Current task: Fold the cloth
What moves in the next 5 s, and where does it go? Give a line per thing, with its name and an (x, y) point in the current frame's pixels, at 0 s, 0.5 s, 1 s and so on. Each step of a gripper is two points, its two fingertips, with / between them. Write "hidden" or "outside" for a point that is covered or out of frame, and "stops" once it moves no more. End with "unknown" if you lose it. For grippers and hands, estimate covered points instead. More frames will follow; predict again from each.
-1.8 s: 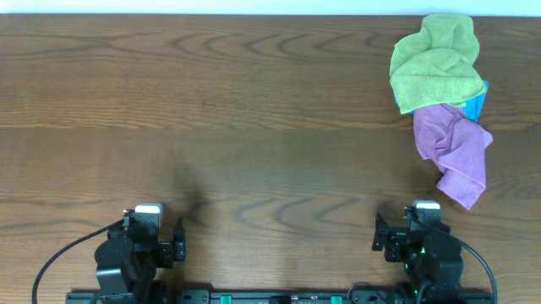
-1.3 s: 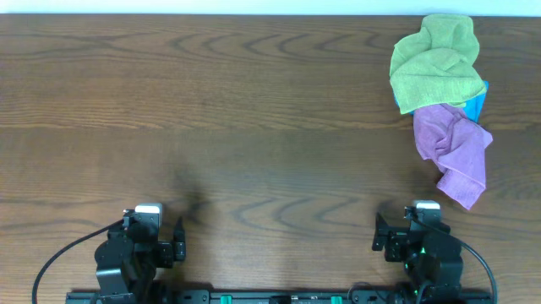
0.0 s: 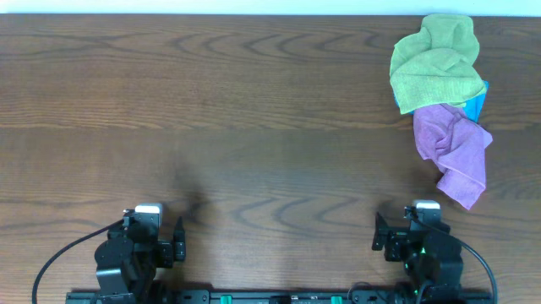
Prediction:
purple cloth: (454, 152) (454, 152) (454, 152) (454, 152) (454, 152) (454, 152) (454, 152) (450, 145) (383, 155) (321, 162) (271, 172)
darker purple cloth: (443, 128) (443, 128) (443, 128) (443, 128) (443, 128) (443, 128) (443, 128) (442, 128) (432, 129) (423, 129) (423, 129)
robot's right gripper: (378, 215)/(421, 217) (385, 196)/(432, 197) (400, 154)/(451, 158) (404, 112)/(450, 125) (431, 90)/(475, 105) (442, 115)/(479, 131) (451, 139)/(471, 148) (465, 131)/(465, 131) (388, 140)/(388, 140) (334, 140)/(334, 140) (252, 178)/(252, 178)

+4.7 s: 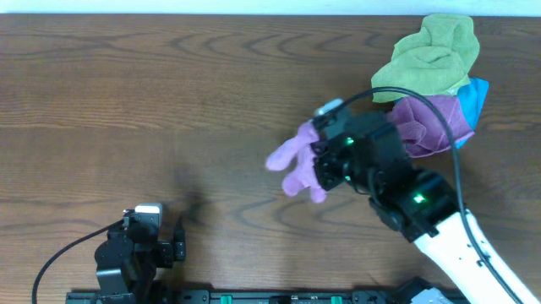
purple cloth: (304, 161) (249, 178) (246, 163) (247, 160) (247, 160) (242, 156) (234, 148) (232, 146) (232, 146) (232, 147) (245, 142)
robot's left gripper: (137, 214)/(180, 219) (137, 214)/(180, 219) (137, 214)/(180, 219) (137, 214)/(180, 219) (137, 214)/(180, 219) (137, 214)/(180, 219) (137, 214)/(180, 219) (131, 215)/(175, 218) (124, 213)/(169, 214) stops
robot's right gripper: (312, 146)/(312, 146) (239, 171)/(245, 166) (267, 135)/(292, 122) (255, 157)/(276, 149) (248, 154)/(260, 152) (243, 137)/(243, 137) (231, 74)/(249, 72) (218, 140)/(238, 128) (210, 159)/(226, 144) (208, 168)/(220, 155) (223, 143)/(223, 143)

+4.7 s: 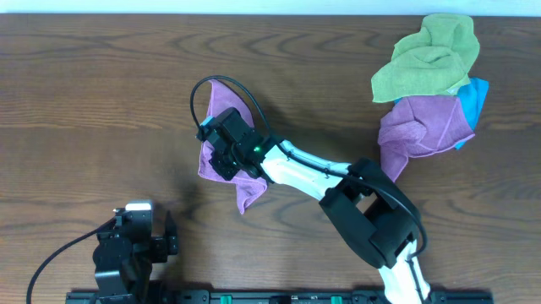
purple cloth: (232, 147) (254, 138) (275, 129) (284, 126) (284, 126) (284, 126) (285, 126) (285, 126) (284, 129) (281, 136) (280, 138)
robot's left gripper: (123, 212)/(168, 213) (128, 211)/(172, 213) (132, 210)/(176, 214) (145, 202)/(188, 210) (170, 160)/(207, 169) (197, 152)/(223, 148) (212, 160)/(235, 146) (226, 155)/(246, 143) (238, 157)/(238, 157) (235, 174)/(236, 174) (236, 176)/(237, 176)
robot's right gripper: (214, 160)/(216, 157) (240, 127)/(240, 127) (323, 86)/(336, 82) (303, 94)/(339, 87) (311, 122)/(346, 117) (317, 158)/(350, 158) (317, 157)/(350, 158) (317, 157)/(350, 160) (317, 170)/(348, 176) (321, 175)/(346, 190) (321, 173)/(331, 180)

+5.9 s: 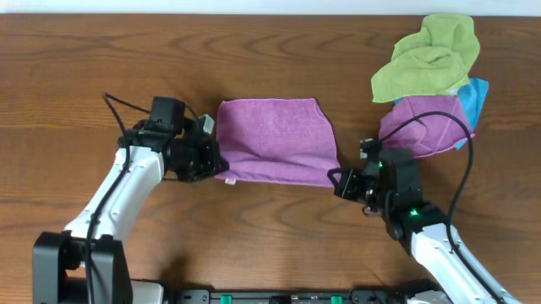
purple cloth: (276, 142) (272, 127) (273, 121) (275, 119) (275, 119) (275, 119) (274, 119) (270, 117) (260, 114) (248, 115) (240, 121)
robot's left gripper: (228, 168)/(228, 168) (220, 126)/(221, 126) (220, 107)/(221, 107) (218, 107)/(224, 104) (210, 101)/(221, 95) (239, 106)/(240, 106) (239, 117)/(239, 117) (238, 119)/(239, 119) (240, 118)/(240, 117) (223, 105)/(223, 105) (202, 100)/(203, 99)
robot's right gripper: (329, 173)/(329, 173) (325, 133)/(325, 133) (321, 108)/(321, 108) (322, 106)/(333, 107) (317, 105)/(342, 108) (316, 109)/(342, 116) (312, 118)/(336, 127) (314, 110)/(314, 110) (276, 98)/(276, 98) (248, 101)/(248, 101) (222, 117)/(238, 114)

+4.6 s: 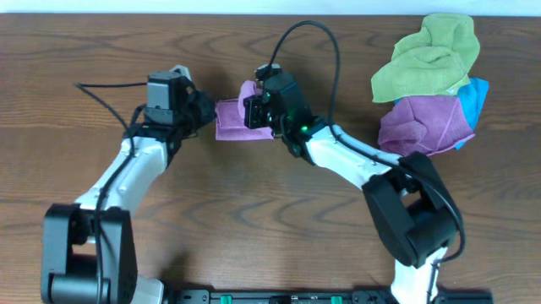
purple cloth: (246, 116) (239, 122) (239, 123) (239, 123) (241, 123) (250, 119) (240, 92) (196, 70) (144, 51) (149, 65) (147, 76)
robot's left gripper: (214, 102)/(215, 102) (198, 99)/(199, 99) (178, 110)/(194, 99) (185, 136)/(210, 116) (206, 148)/(228, 127) (228, 130)/(244, 113) (235, 102)/(236, 101) (169, 38)/(170, 38) (136, 36)/(137, 35) (139, 65)/(145, 54) (119, 87)/(139, 56)
robot's right gripper: (245, 102)/(245, 102) (216, 119)/(233, 115) (209, 114)/(237, 108) (291, 120)/(331, 110) (340, 191)/(380, 186) (343, 197)/(383, 195) stops

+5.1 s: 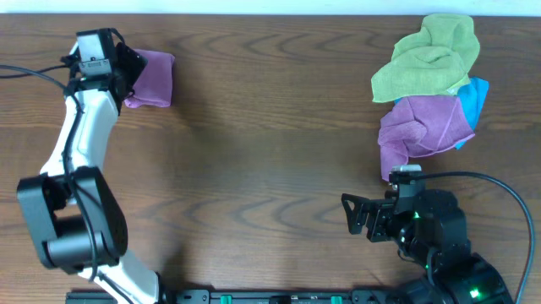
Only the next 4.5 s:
robot's left gripper: (113, 86)/(134, 54) (112, 109)/(139, 77) (138, 132)/(170, 107) (138, 146)/(174, 126) (99, 141)/(149, 132) (122, 185)/(167, 182) (132, 208)/(175, 205) (125, 223)/(168, 219) stops

